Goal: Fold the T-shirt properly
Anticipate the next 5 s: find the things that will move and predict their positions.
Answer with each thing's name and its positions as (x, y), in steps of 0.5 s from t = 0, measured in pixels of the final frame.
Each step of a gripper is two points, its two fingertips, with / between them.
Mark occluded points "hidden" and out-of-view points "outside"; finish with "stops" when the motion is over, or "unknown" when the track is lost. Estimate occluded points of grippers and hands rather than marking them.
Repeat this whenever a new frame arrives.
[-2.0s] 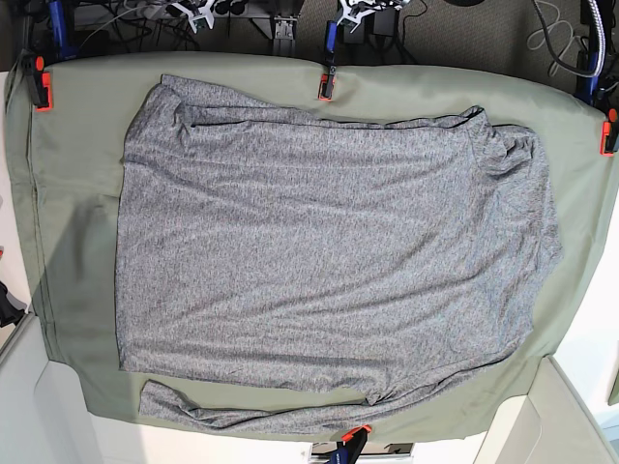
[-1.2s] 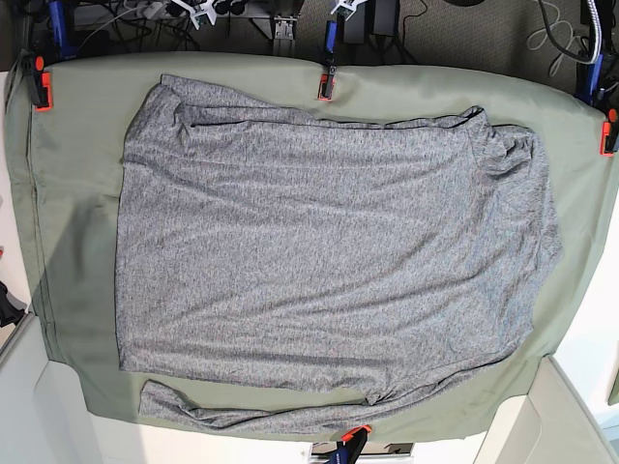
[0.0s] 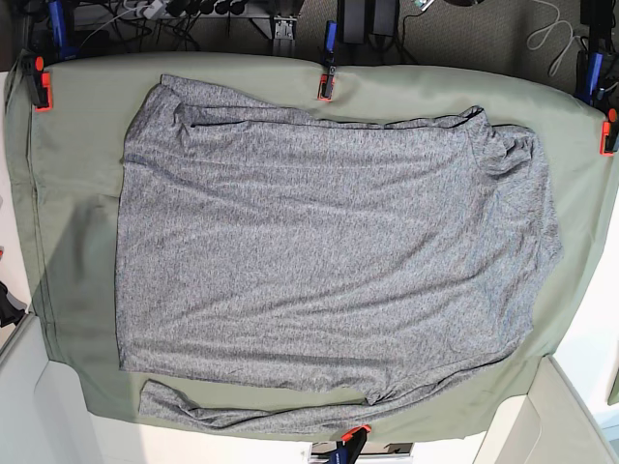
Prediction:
grey long-sleeved T-shirt: (327, 251) (327, 251) (327, 251) (327, 251) (327, 252) (327, 252) (327, 252) (327, 255) (327, 259) (327, 286) (325, 293)
robot's left gripper: outside (461, 45)/(447, 29) (478, 64)/(462, 39) (475, 66)/(460, 41) (493, 114)/(477, 85) (512, 143)/(496, 116) (491, 139)/(477, 113) (478, 127)/(476, 122) (509, 155)/(508, 153) (527, 199)/(525, 196) (507, 228)/(506, 225)
robot's right gripper: outside (123, 50)/(116, 57) (164, 71)/(140, 110) (167, 85)/(147, 123) (167, 90)/(146, 128) (167, 98)/(145, 135) (167, 99)/(145, 136) (163, 105)/(147, 132) (157, 122)/(154, 125) (138, 181)/(135, 184) (142, 217)/(139, 220)

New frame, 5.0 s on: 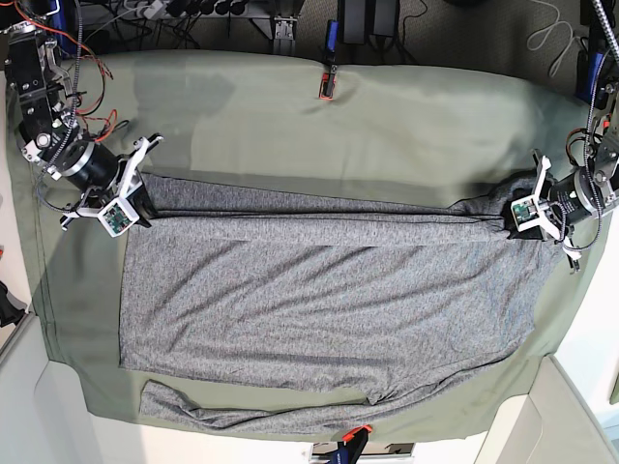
grey long-sleeved T-shirt: (325, 293) (324, 298) (323, 301) (323, 301) (323, 301) (323, 301) (322, 302) (323, 301) (327, 271) (332, 236) (335, 219)
robot's left gripper: (507, 228)/(506, 225) (485, 261)/(484, 259) (495, 278)/(485, 243) (507, 239)/(500, 204) (490, 249)/(483, 216) (493, 247)/(486, 213) (483, 232)/(482, 229) (511, 247)/(510, 244) (533, 209)/(534, 206) (533, 148)/(534, 145) (534, 135)/(535, 132)
robot's right gripper: (142, 217)/(139, 220) (128, 239)/(125, 241) (133, 224)/(97, 248) (163, 176)/(130, 208) (154, 183)/(124, 214) (143, 201)/(114, 231) (126, 213)/(124, 215) (123, 217)/(121, 219) (107, 171)/(105, 173) (104, 122)/(102, 125) (106, 101)/(104, 104)

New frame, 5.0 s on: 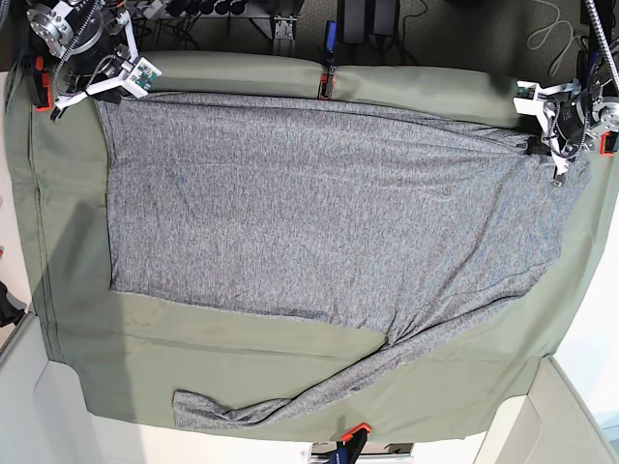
grey long-sleeved T-shirt: (335, 219) (344, 212) stops
robot's left gripper: (534, 135)/(535, 132) (534, 121)/(535, 118) (548, 143)/(553, 120) (549, 149)/(554, 122) (558, 265)/(549, 238) (540, 292)/(524, 276) (540, 277)/(522, 266) (550, 289)/(527, 281) (558, 275)/(534, 269) (537, 274)/(513, 267) (525, 281)/(517, 278)
robot's right gripper: (106, 101)/(104, 104) (111, 91)/(96, 111) (122, 96)/(106, 117) (128, 137)/(110, 157) (111, 195)/(79, 209) (93, 219)/(64, 210) (92, 248)/(70, 233) (111, 255)/(89, 239) (120, 257)/(99, 243) (135, 261)/(113, 247) (142, 262)/(121, 248)

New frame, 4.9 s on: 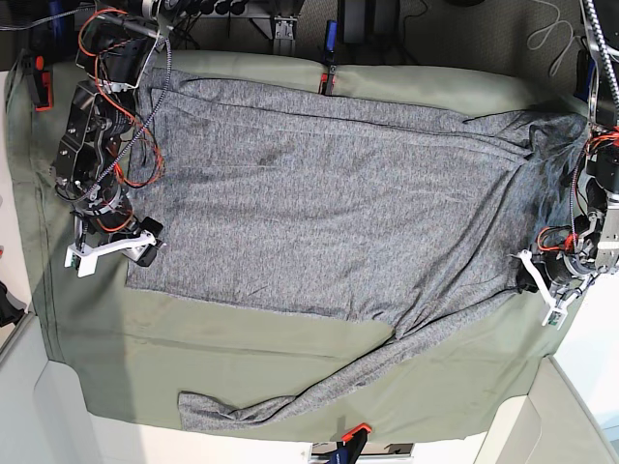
grey long-sleeved T-shirt: (348, 209) (348, 209) (348, 209) (348, 209) (352, 207) (358, 192) (359, 181) stops
robot's left gripper: (524, 282)/(516, 279) (524, 272)/(516, 269) (524, 270)/(510, 264) (507, 271)/(505, 271) (544, 297)/(543, 296) (579, 280)/(578, 278) (581, 247)/(579, 245) (584, 227)/(576, 211) (520, 299)/(508, 282) (462, 315)/(448, 303) (473, 277)/(465, 264)
robot's right gripper: (142, 262)/(121, 248) (144, 270)/(122, 256) (157, 267)/(135, 254) (148, 255)/(148, 255) (137, 250)/(136, 250) (121, 208)/(120, 208) (99, 176)/(98, 176) (111, 170)/(95, 170) (106, 174)/(90, 173) (105, 175)/(89, 174) (92, 163)/(91, 163)

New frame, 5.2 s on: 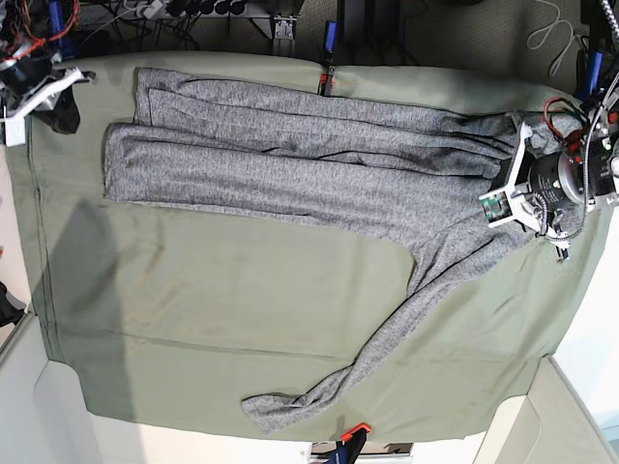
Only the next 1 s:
robot's left gripper: (489, 203)/(484, 189) (512, 6)/outside outside
robot's right gripper: (64, 134)/(64, 134) (82, 44)/(81, 44) outside

